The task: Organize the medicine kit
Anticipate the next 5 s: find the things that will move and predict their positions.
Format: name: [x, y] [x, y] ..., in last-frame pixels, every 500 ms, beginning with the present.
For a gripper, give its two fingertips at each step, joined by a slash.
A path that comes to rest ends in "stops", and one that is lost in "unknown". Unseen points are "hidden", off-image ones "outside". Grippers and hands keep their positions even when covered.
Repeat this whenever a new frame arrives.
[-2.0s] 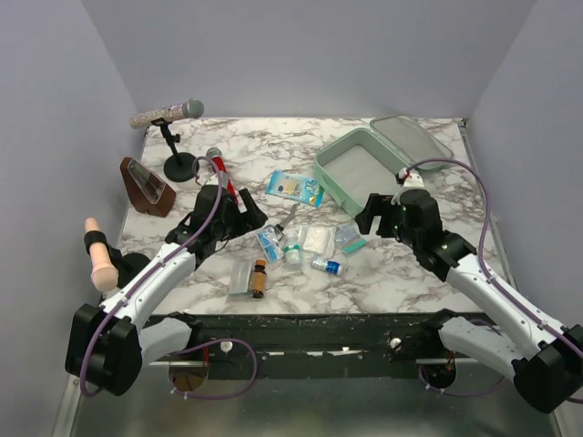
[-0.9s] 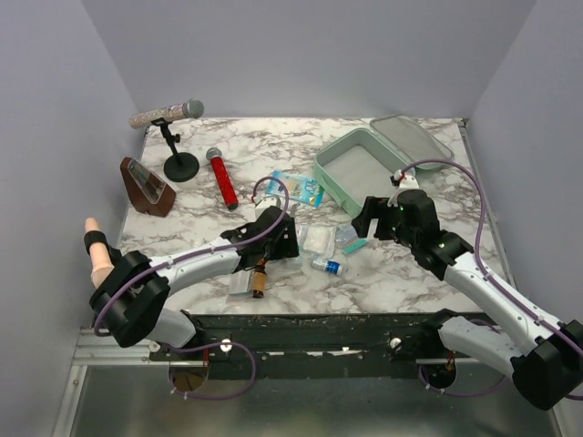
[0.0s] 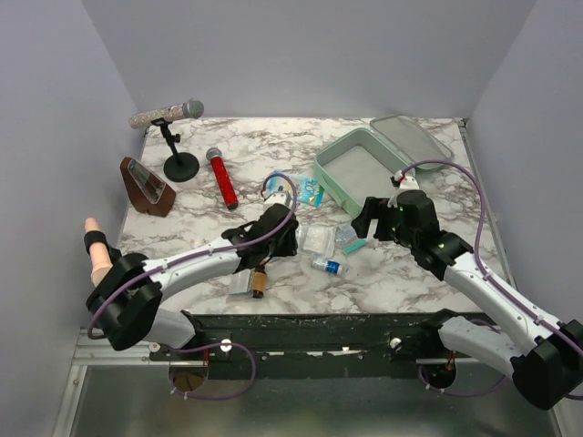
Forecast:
mint green medicine case: [381, 166] [381, 166] [381, 166] [381, 166] [382, 166] [383, 166] [383, 166] [382, 166] [382, 166] [385, 177] [384, 188]
white bottle with green label: hidden hidden [311, 200] [312, 204] [318, 207] hidden hidden hidden [320, 165] [334, 162] [361, 169]
small blue block: hidden hidden hidden hidden hidden hidden hidden hidden [398, 217] [413, 228] hidden
robot's left gripper: [285, 244]/[297, 245] [308, 173]/[321, 178] [345, 139]/[352, 147] [303, 147]/[326, 159] [296, 186]/[317, 197] [310, 208]/[328, 219] [312, 211]/[321, 217] [299, 194]/[309, 200] [307, 176]/[318, 182] [322, 171]/[332, 177] [347, 180]/[356, 187]
robot's right gripper: [353, 222]/[379, 222] [360, 221]/[386, 222] [368, 219]/[395, 222] [363, 222]/[390, 224] [366, 221]/[393, 224] [366, 223]/[393, 225] [367, 225]/[393, 227] [364, 199]/[391, 204] [362, 191]/[382, 196] [374, 211]/[389, 217] [378, 221]/[400, 230]

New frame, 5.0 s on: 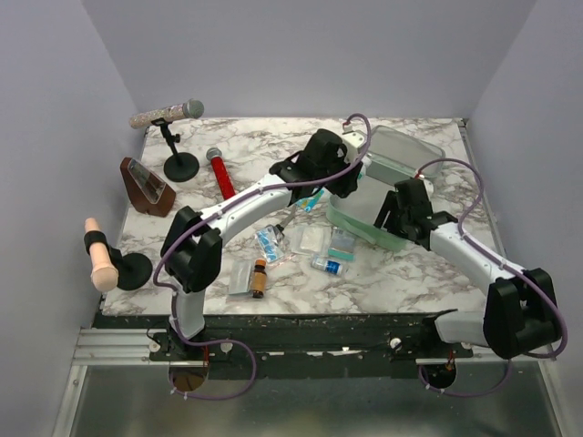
white bottle with green label: [361, 169] hidden hidden [356, 195] [358, 193] [358, 193] [358, 193] [358, 193] [358, 193] [358, 193] hidden
robot's left gripper: [346, 179]/[356, 186] [353, 184]/[363, 189] [346, 187]/[357, 193] [338, 181]/[362, 191] [270, 184]/[301, 188] [260, 260]/[277, 261] [253, 276]/[269, 276] [248, 282]/[266, 284] [256, 276]/[268, 278] [339, 200]/[349, 206] [366, 194]/[375, 201]
robot's right gripper: [378, 221]/[399, 230] [387, 212]/[411, 222] [391, 217]/[415, 227] [391, 218]/[415, 228] [387, 225]/[411, 233] [383, 227]/[407, 235] [381, 229]/[405, 237] stops

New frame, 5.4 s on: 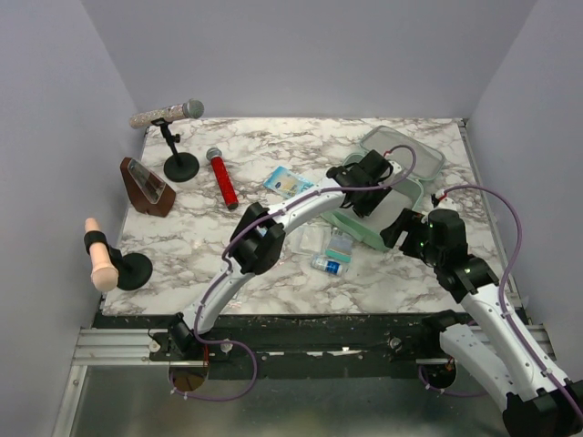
amber medicine bottle: hidden hidden hidden [365, 198] [365, 198] [356, 188] stops
robot's left gripper: [363, 203]/[371, 210] [356, 190]/[371, 201] [351, 179]/[372, 193] [290, 173]/[318, 183] [269, 219]/[295, 224] [267, 222]/[293, 227] [270, 234]/[295, 236] [316, 248]/[341, 260] [315, 259]/[335, 276] [329, 261]/[335, 265] [339, 236]/[345, 239]
robot's right gripper: [383, 232]/[406, 239] [383, 233]/[407, 241] [383, 233]/[406, 241] [376, 203]/[390, 210] [365, 207]/[375, 213] [358, 196]/[366, 200] [366, 182]/[383, 191] [377, 219]/[396, 226] [382, 224]/[402, 230] stops

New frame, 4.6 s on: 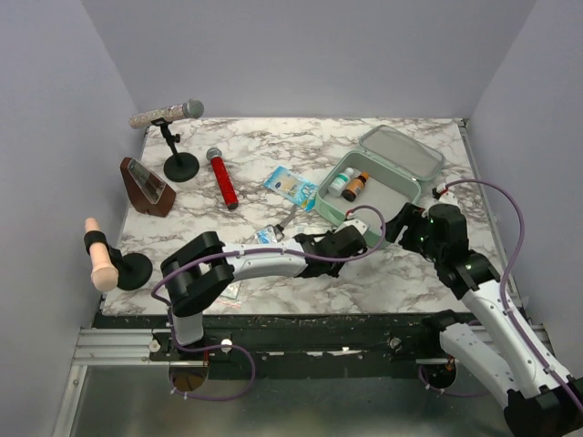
blue and white bandage roll: hidden hidden hidden hidden [383, 208] [384, 208] [384, 208] [382, 206] [368, 193] stops
robot's left gripper: [330, 261]/[336, 265] [347, 225]/[352, 229] [365, 182]/[370, 185] [362, 186]/[376, 193] [356, 181]/[379, 191] [297, 183]/[324, 189] [268, 224]/[293, 226] [269, 224]/[294, 226] [267, 229]/[292, 230] [266, 232]/[290, 234] [276, 237]/[300, 240]
robot's right gripper: [384, 225]/[404, 232] [386, 225]/[407, 232] [389, 226]/[410, 233] [389, 226]/[411, 233] [390, 226]/[412, 233] [380, 200]/[400, 209] [378, 202]/[395, 208] [378, 211]/[387, 213] [362, 191]/[370, 195] [356, 186]/[376, 199] [365, 195]/[386, 205]

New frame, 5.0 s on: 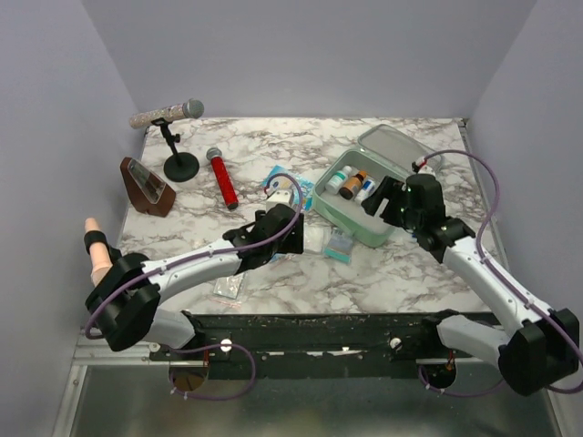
white gauze packet: [312, 240] [312, 240] [312, 240] [324, 219] [371, 201] [382, 205] stops
robot's left gripper: [278, 237]/[302, 240] [300, 229]/[317, 231] [304, 236]/[304, 236] [305, 216]/[305, 216] [367, 182]/[367, 182] [375, 192]/[375, 192] [382, 199]/[384, 200] [373, 190]/[392, 202] [330, 166]/[356, 175] [253, 225]/[277, 222] [252, 222]/[274, 216]
robot's right gripper: [365, 201]/[387, 210] [373, 230]/[395, 235] [374, 232]/[397, 237] [379, 226]/[402, 231] [391, 223]/[415, 229] [395, 227]/[418, 232] [395, 228]/[418, 233] [395, 228]/[418, 233] [390, 227]/[414, 233] [377, 233]/[400, 238] [374, 234]/[397, 238]

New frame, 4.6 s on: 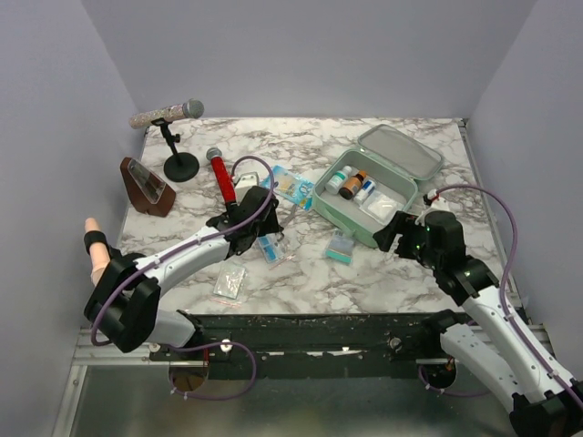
blue cotton swab packet: [290, 187] [290, 187] [290, 187] [291, 185] [297, 181] [296, 181] [296, 183] [296, 183] [294, 186] [284, 197] [313, 190]
robot's left gripper: [250, 225]/[273, 221] [260, 203]/[283, 196] [273, 199]/[292, 186] [283, 196]/[295, 182] [288, 188]/[288, 188] [278, 191]/[278, 191] [276, 179]/[296, 163] [271, 182]/[292, 169] [271, 185]/[284, 179] [262, 193]/[262, 193] [303, 176]/[303, 176]

